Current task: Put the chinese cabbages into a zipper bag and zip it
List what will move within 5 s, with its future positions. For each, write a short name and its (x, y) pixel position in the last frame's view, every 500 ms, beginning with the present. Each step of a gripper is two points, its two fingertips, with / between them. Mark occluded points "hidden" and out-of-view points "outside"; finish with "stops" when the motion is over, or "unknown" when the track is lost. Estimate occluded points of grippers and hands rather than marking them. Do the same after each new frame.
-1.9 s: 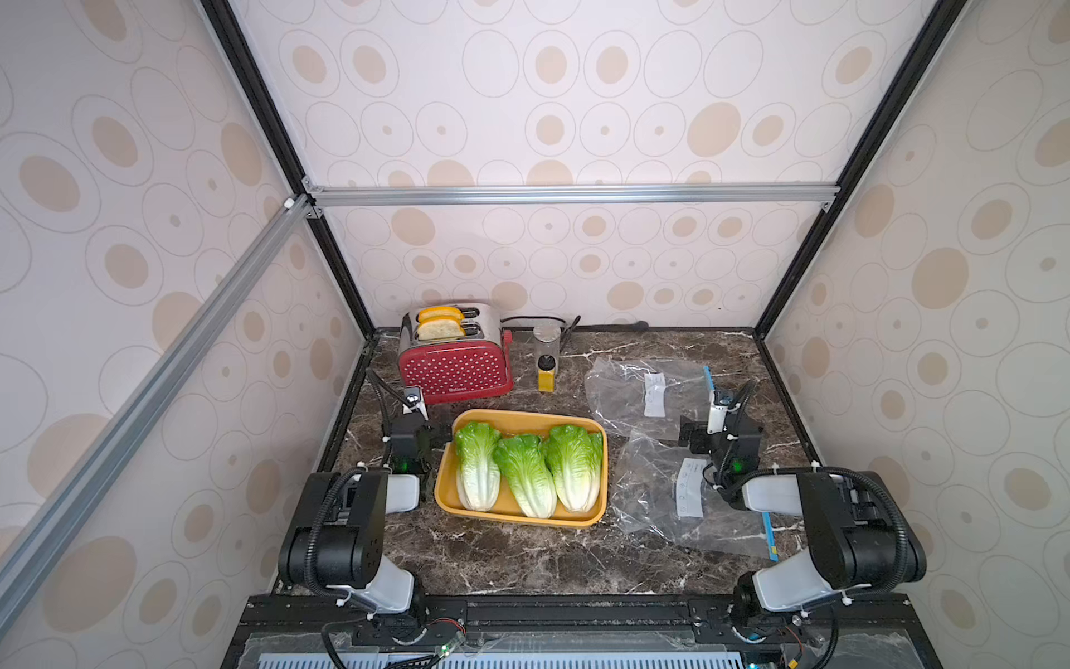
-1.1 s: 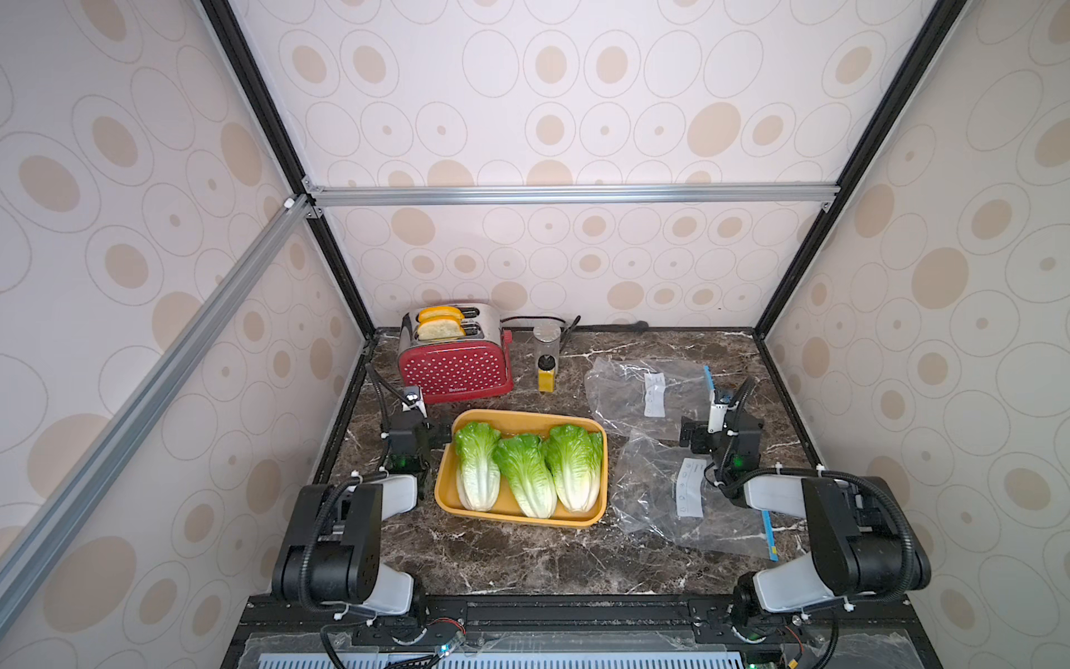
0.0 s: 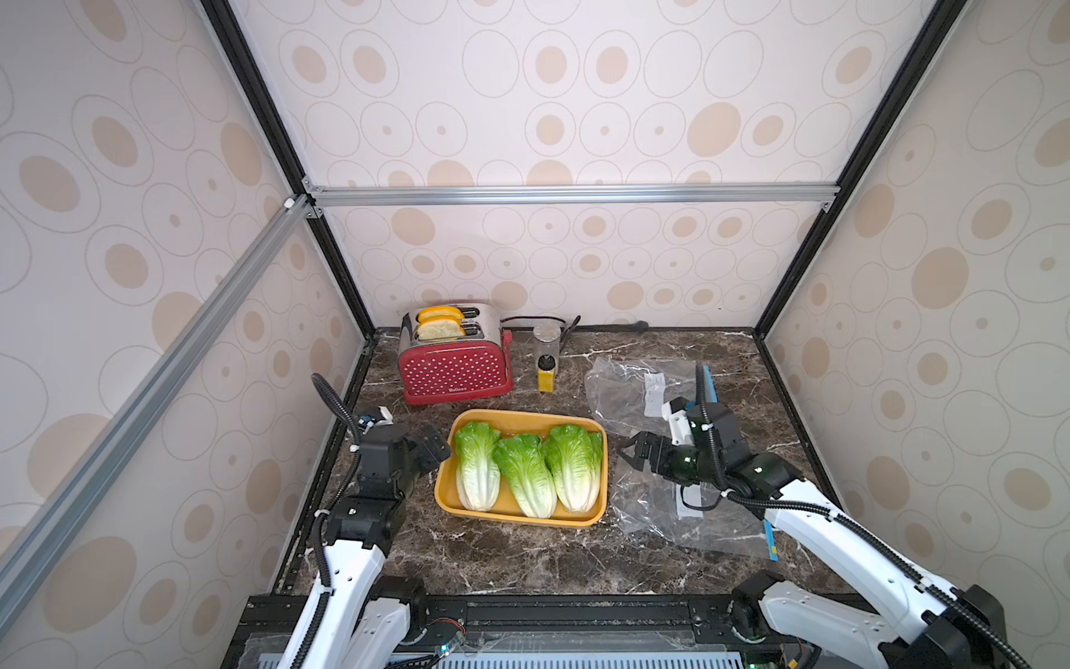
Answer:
yellow tray: (522, 468) (522, 468) (478, 452) stops
chinese cabbage: (476, 463) (476, 463) (435, 450) stops
chinese cabbage: (525, 473) (525, 473) (483, 457) (475, 455) stops
chinese cabbage: (573, 465) (573, 465) (528, 448) stops
clear zipper bag with blue seal: (689, 495) (689, 495) (689, 495) (689, 495) (689, 495) (689, 494) (686, 488) (659, 465) (606, 432) (587, 418) (594, 368)
robot's left gripper: (400, 454)/(439, 429) (418, 469)/(457, 447) (424, 444)/(463, 424) (450, 435)/(490, 421) (560, 448)/(602, 456) (602, 478)/(630, 491) (621, 481)/(623, 482) (598, 446)/(599, 447) (559, 430)/(560, 430) (570, 410)/(571, 410) (586, 354)/(587, 353)
robot's right gripper: (619, 449)/(651, 462) (569, 481)/(601, 495) (525, 457)/(555, 470) (579, 432)/(614, 442) (682, 461)/(728, 479) (694, 474)/(741, 494) (689, 466)/(731, 490) (698, 439)/(729, 470) (685, 413)/(705, 442) (675, 427)/(692, 455) (667, 415)/(677, 442)

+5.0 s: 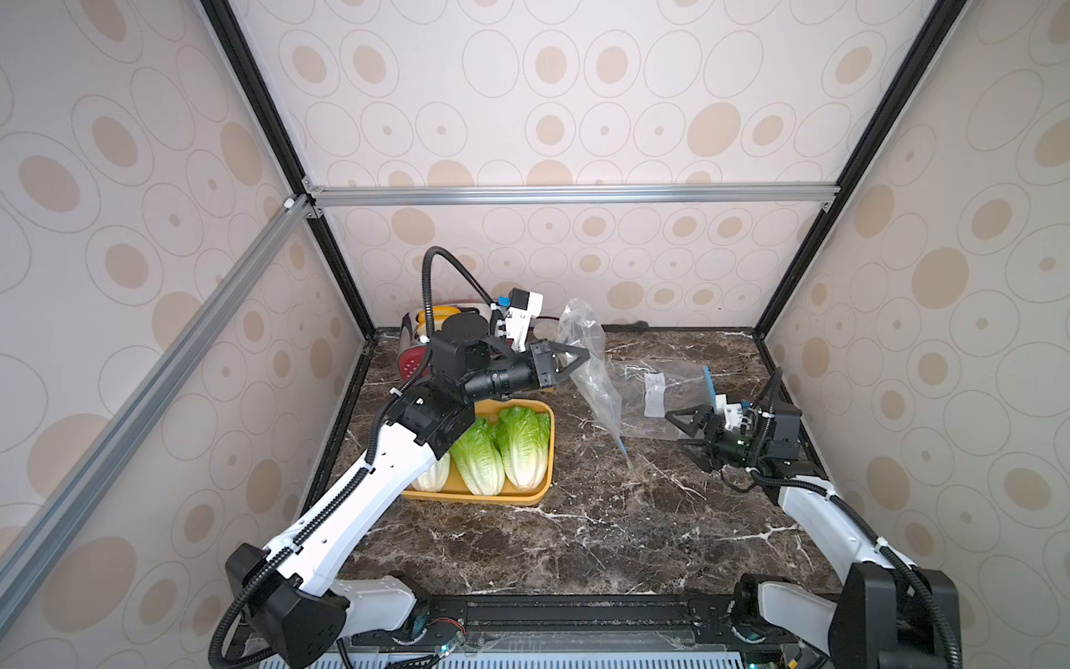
clear zipper bag with blue seal: (594, 368) (614, 348) (618, 344) (615, 343) (615, 339) (597, 359) (597, 354) (611, 327) (621, 325) (628, 318) (629, 334)
robot's left gripper: (586, 353)/(587, 353) (605, 313)/(605, 313) (602, 317)/(603, 317) (610, 291)/(610, 291) (611, 300)/(611, 300) (585, 333)/(585, 332) (582, 316)/(582, 316) (596, 275)/(597, 274) (606, 274)/(607, 274) (613, 281)/(613, 281) (591, 327)/(605, 319)
robot's right gripper: (667, 415)/(676, 442) (666, 399)/(663, 431) (683, 365)/(669, 395) (662, 376)/(652, 410) (675, 346)/(654, 376) (662, 355)/(654, 379) (646, 396)/(646, 428) (658, 381)/(647, 417) (676, 360)/(657, 394) (673, 348)/(663, 364) (673, 345)/(673, 346)

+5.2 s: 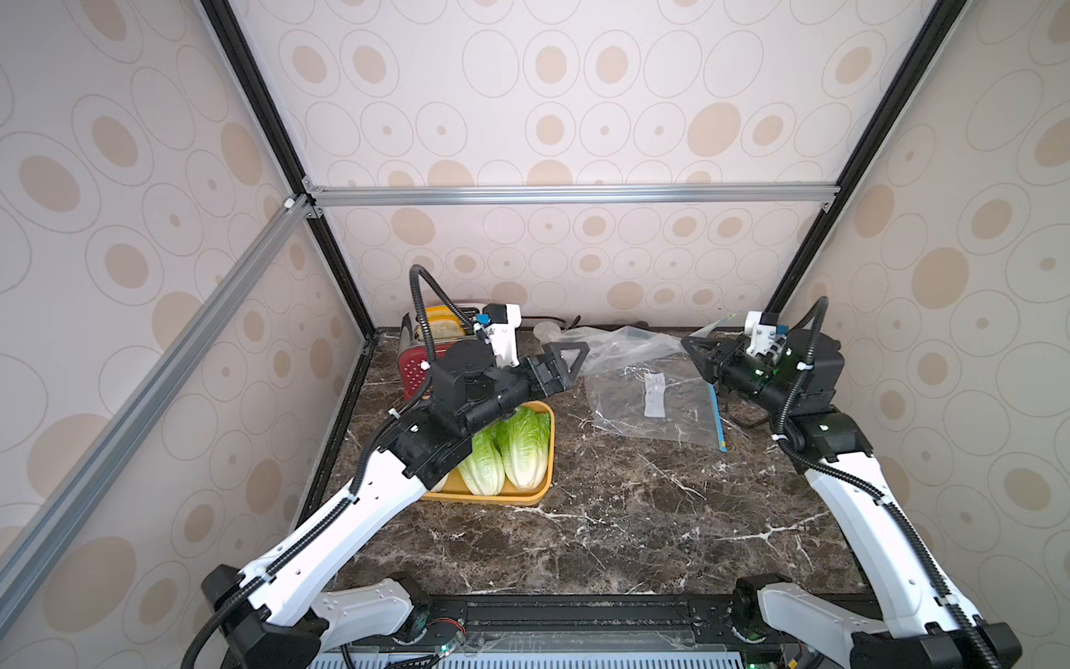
clear zipper bag with blue seal: (629, 348) (636, 394) (642, 431) (644, 429) (648, 434) (638, 412) (624, 382) stops
robot's left gripper: (552, 358)/(586, 348) (537, 353)/(580, 363) (577, 315)/(602, 353) (610, 330)/(616, 368) (617, 348)/(617, 357) (603, 351)/(603, 352) (602, 349)/(603, 348) (593, 353)/(593, 353) stops
robot's right gripper: (683, 340)/(684, 341) (663, 365)/(664, 365) (653, 396)/(654, 395) (653, 397)/(653, 396) (654, 395)/(654, 394) (663, 387)/(677, 376) (638, 398)/(665, 395) (596, 411)/(622, 409) (583, 411)/(603, 410) (593, 411)/(606, 410) (584, 411)/(593, 410)

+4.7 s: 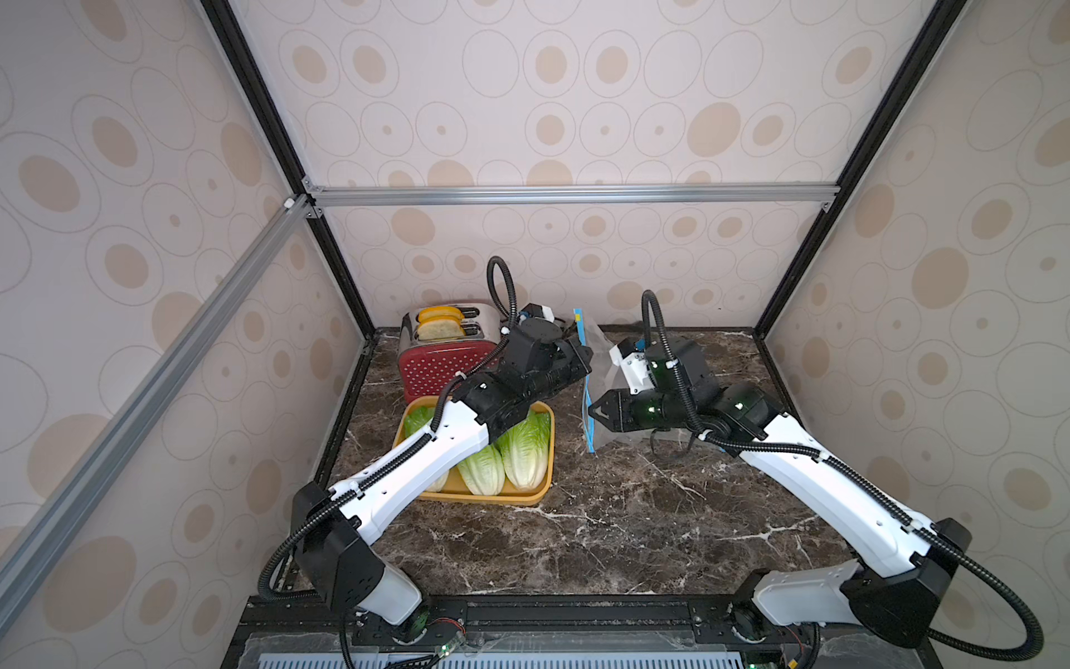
clear zipper bag with blue seal: (619, 383) (615, 381) (624, 383) (626, 388) (626, 392) (624, 393) (628, 393) (623, 399) (619, 400) (626, 403) (635, 407)
robot's left gripper: (590, 353)/(591, 352) (590, 352)/(591, 352) (580, 365)/(600, 357) (590, 386)/(609, 387) (597, 393)/(611, 395) (592, 393)/(608, 396) (580, 392)/(600, 395) (583, 393)/(598, 394) (592, 387)/(593, 387) (595, 382)/(597, 382) (601, 376)/(602, 376)
robot's right gripper: (590, 411)/(602, 409) (584, 408)/(586, 407) (599, 408)/(600, 408) (607, 404)/(609, 404) (602, 411)/(603, 411) (607, 412)/(608, 412) (611, 411)/(612, 410) (611, 409)/(612, 409) (610, 398)/(622, 397) (632, 373)/(633, 372) (686, 370)/(687, 370)

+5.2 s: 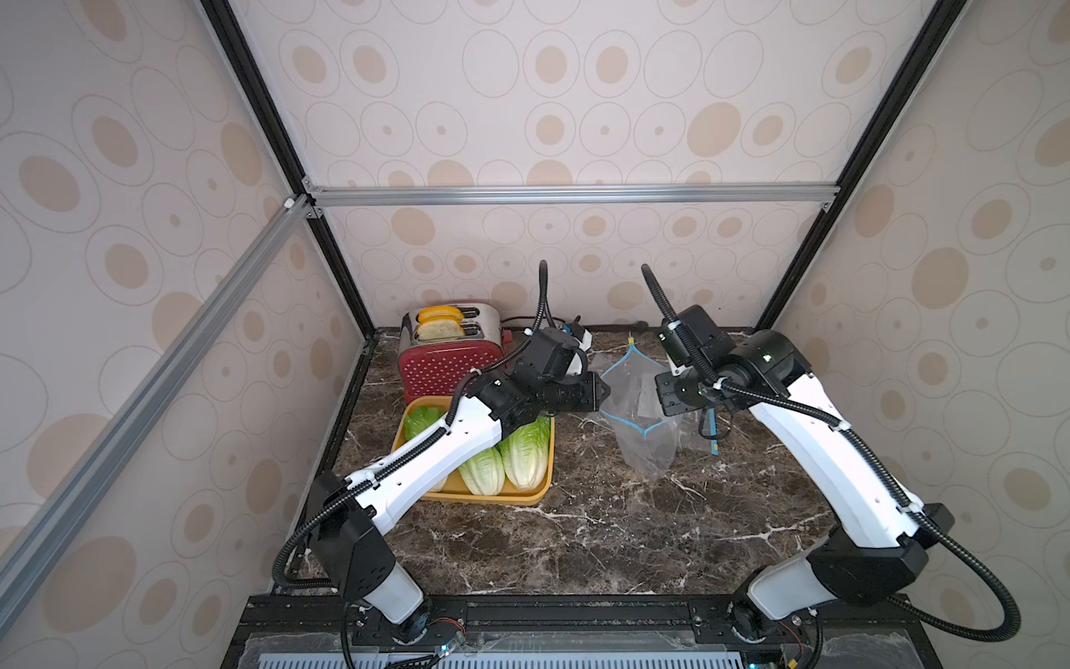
chinese cabbage: (475, 455) (475, 455) (475, 455) (475, 455) (471, 453) (479, 435) (512, 397) (544, 360) (565, 347) (578, 351) (589, 352)
robot's left gripper: (600, 391)/(608, 390) (488, 410)/(529, 408) (446, 445)/(490, 436) (453, 446)/(494, 435) (454, 445)/(481, 436) (445, 435)/(466, 428) (447, 407)/(465, 399) (510, 350)/(522, 343) (565, 346)/(576, 342) (566, 348)/(579, 345) (572, 347)/(607, 346)
robot's right gripper: (676, 393)/(677, 392) (647, 400)/(648, 400) (631, 409)/(633, 408) (630, 409)/(632, 408) (629, 407)/(631, 407) (631, 405)/(632, 404) (630, 403)/(631, 403) (621, 401)/(622, 401) (611, 392)/(612, 392) (607, 376)/(608, 376) (610, 366)/(612, 366)

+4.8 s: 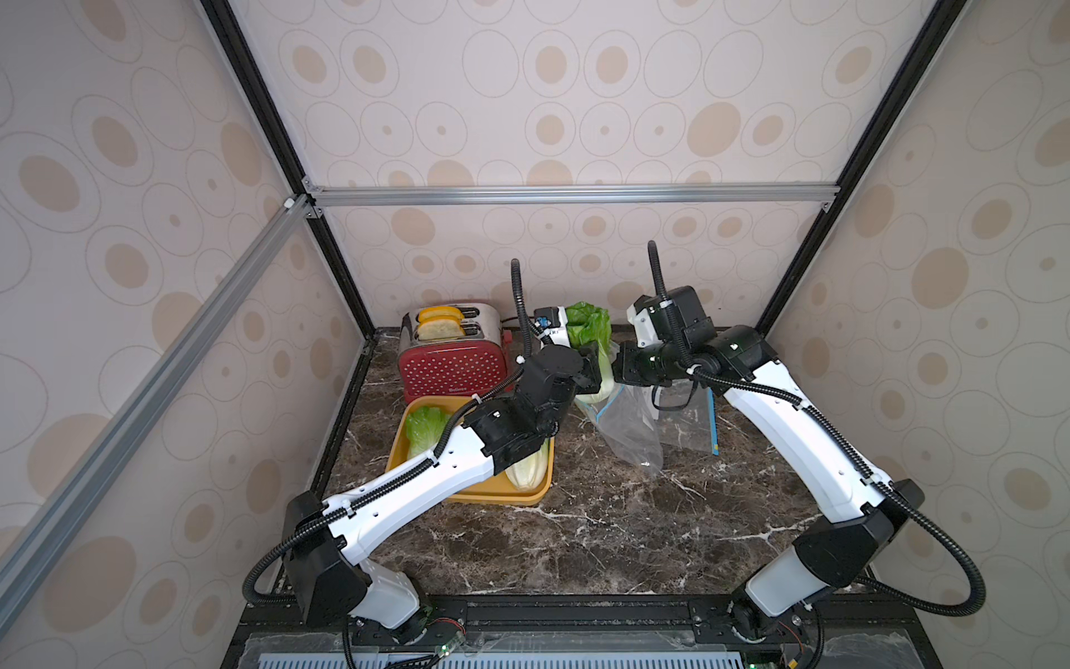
chinese cabbage: (588, 353) (590, 351) (601, 366) (611, 381) (622, 396) (617, 392) (613, 388) (609, 386) (610, 381) (644, 395) (678, 408)
clear zipper bag with blue seal: (627, 413) (622, 401) (623, 397) (624, 394) (625, 390) (623, 385) (620, 381) (619, 377) (619, 375) (640, 382) (662, 389)
robot's left gripper: (571, 347)/(597, 345) (564, 345)/(604, 345) (578, 338)/(615, 340) (575, 343)/(625, 349) (506, 351)/(544, 346) (529, 406)/(551, 401) (557, 409)/(573, 404) (570, 413)/(582, 409) (581, 402)/(588, 400) (589, 375)/(590, 374) (622, 343)/(623, 343)
robot's right gripper: (610, 369)/(612, 369) (612, 359)/(613, 360) (611, 358)/(612, 359) (615, 355)/(616, 355) (614, 356)/(615, 356) (617, 351)/(617, 351) (620, 346)/(621, 346) (617, 345)/(618, 346) (616, 344)/(617, 345) (639, 351)/(640, 352) (667, 361)/(668, 362)

